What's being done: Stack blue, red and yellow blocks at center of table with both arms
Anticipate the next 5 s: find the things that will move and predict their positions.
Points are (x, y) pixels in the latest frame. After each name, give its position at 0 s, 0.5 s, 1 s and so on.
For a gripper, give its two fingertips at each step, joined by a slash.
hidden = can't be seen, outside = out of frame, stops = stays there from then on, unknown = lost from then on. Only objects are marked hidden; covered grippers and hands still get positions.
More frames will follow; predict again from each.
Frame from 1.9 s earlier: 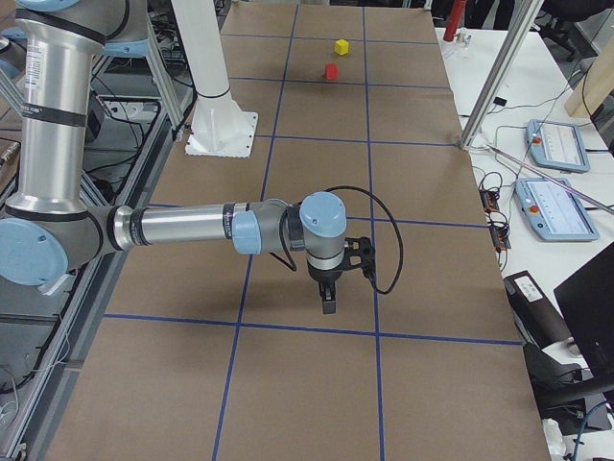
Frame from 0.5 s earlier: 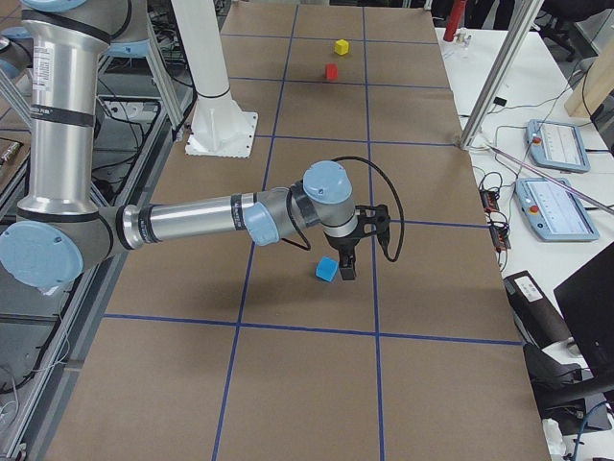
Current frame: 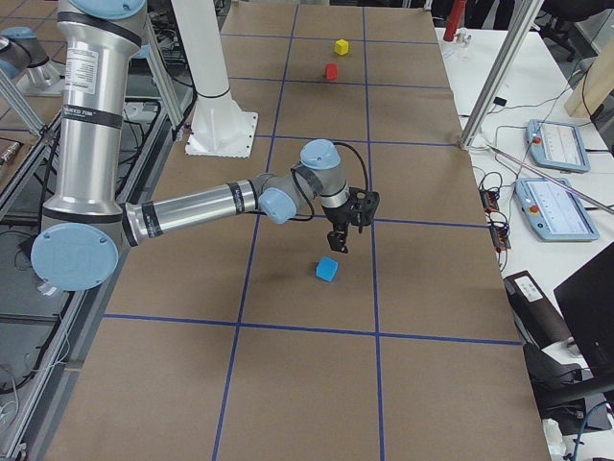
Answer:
blue block: (327, 269) (327, 269) (327, 269) (327, 269) (327, 268) (337, 237) (350, 192) (364, 148) (359, 136) (355, 135) (352, 135)
robot's right gripper: (356, 227)/(346, 253) (343, 238)/(329, 259) (335, 254)/(322, 275) (336, 254)/(324, 275) (332, 262)/(324, 278) (338, 234)/(335, 247) (359, 178)/(361, 190) (363, 144)/(364, 153) (359, 132)/(360, 141) (354, 132)/(355, 140) (353, 131)/(353, 140)

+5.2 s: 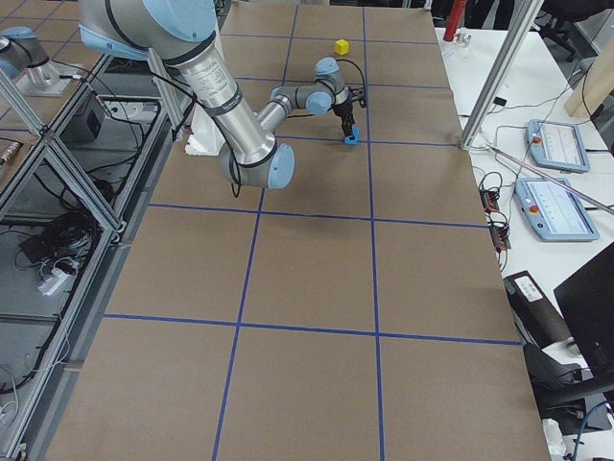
red block: hidden (331, 72) (331, 72) (331, 72) (331, 72) (331, 72) (331, 71) (331, 70) (335, 76) (344, 90) (353, 105)
robot's left gripper: outside outside outside/(359, 6) (344, 35)/(343, 42) (327, 57)/(327, 66) (328, 64)/(328, 73) (330, 68)/(330, 78) (330, 71)/(330, 79) (333, 69)/(332, 76) (346, 72)/(344, 79) (355, 95)/(354, 103)
robot's right gripper: (353, 128)/(353, 140) (371, 122)/(371, 138) (409, 138)/(413, 157) (417, 191)/(428, 215) (403, 232)/(419, 261) (401, 236)/(418, 265) (401, 237)/(418, 265) (402, 236)/(419, 265) (399, 242)/(415, 271) (386, 270)/(398, 301) (377, 286)/(388, 318)

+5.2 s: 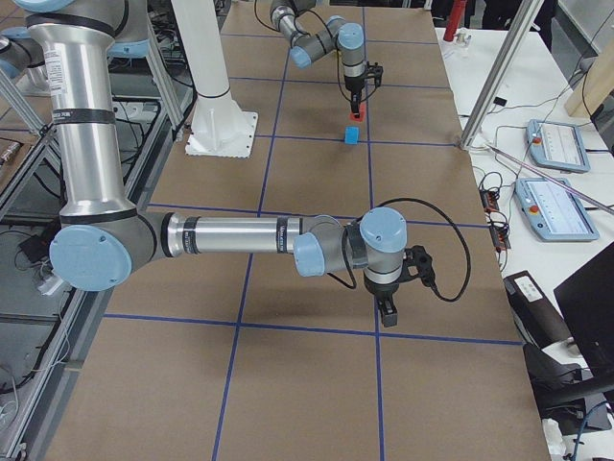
red block: (357, 112) (356, 118) (355, 124) stops
robot's left gripper: (358, 108)/(356, 116) (357, 122)/(356, 131) (357, 123)/(355, 131) (356, 124)/(354, 132) (355, 125)/(353, 133) (354, 125)/(352, 134) (357, 115)/(354, 129) (363, 77)/(357, 87) (362, 35)/(353, 43) (352, 29)/(342, 37) (348, 34)/(338, 40)

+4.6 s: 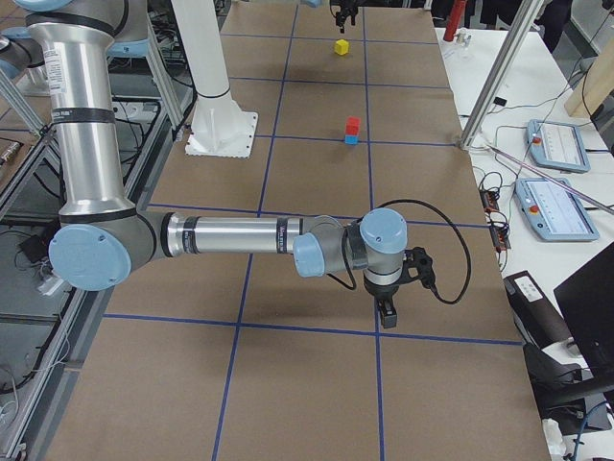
yellow block: (342, 47) (342, 47) (342, 47) (342, 47) (345, 46) (352, 45) (359, 44) (362, 58) (362, 86) (361, 106) (358, 113)
robot's left gripper: (351, 31)/(341, 38) (348, 35)/(338, 41) (346, 41)/(335, 47) (344, 47)/(334, 53) (345, 51)/(334, 57) (343, 54)/(335, 58) (351, 54)/(345, 57) (370, 52)/(367, 56) (365, 91)/(364, 97) (361, 114)/(360, 121) (359, 117)/(358, 125)

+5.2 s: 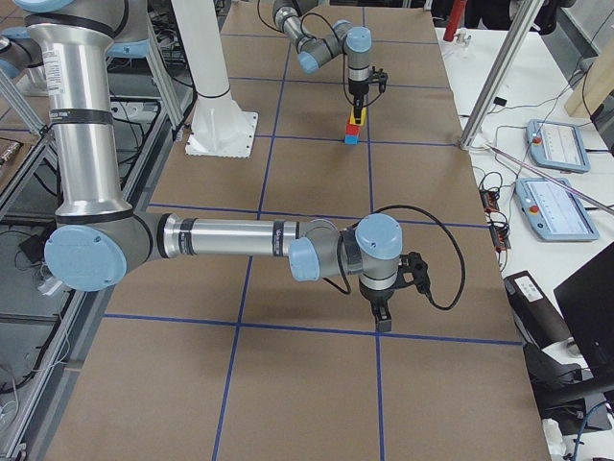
robot's left gripper: (359, 117)/(357, 125) (358, 117)/(357, 125) (359, 117)/(356, 125) (358, 117)/(356, 125) (359, 112)/(355, 124) (366, 76)/(359, 87) (383, 13)/(374, 21) outside outside outside/(338, 1) outside
robot's right gripper: (372, 293)/(381, 326) (372, 293)/(381, 326) (371, 293)/(380, 326) (371, 293)/(380, 327) (371, 293)/(380, 327) (371, 295)/(380, 328) (373, 296)/(380, 330) (372, 297)/(379, 331) (365, 304)/(371, 338) (362, 307)/(368, 341) (362, 309)/(367, 344)

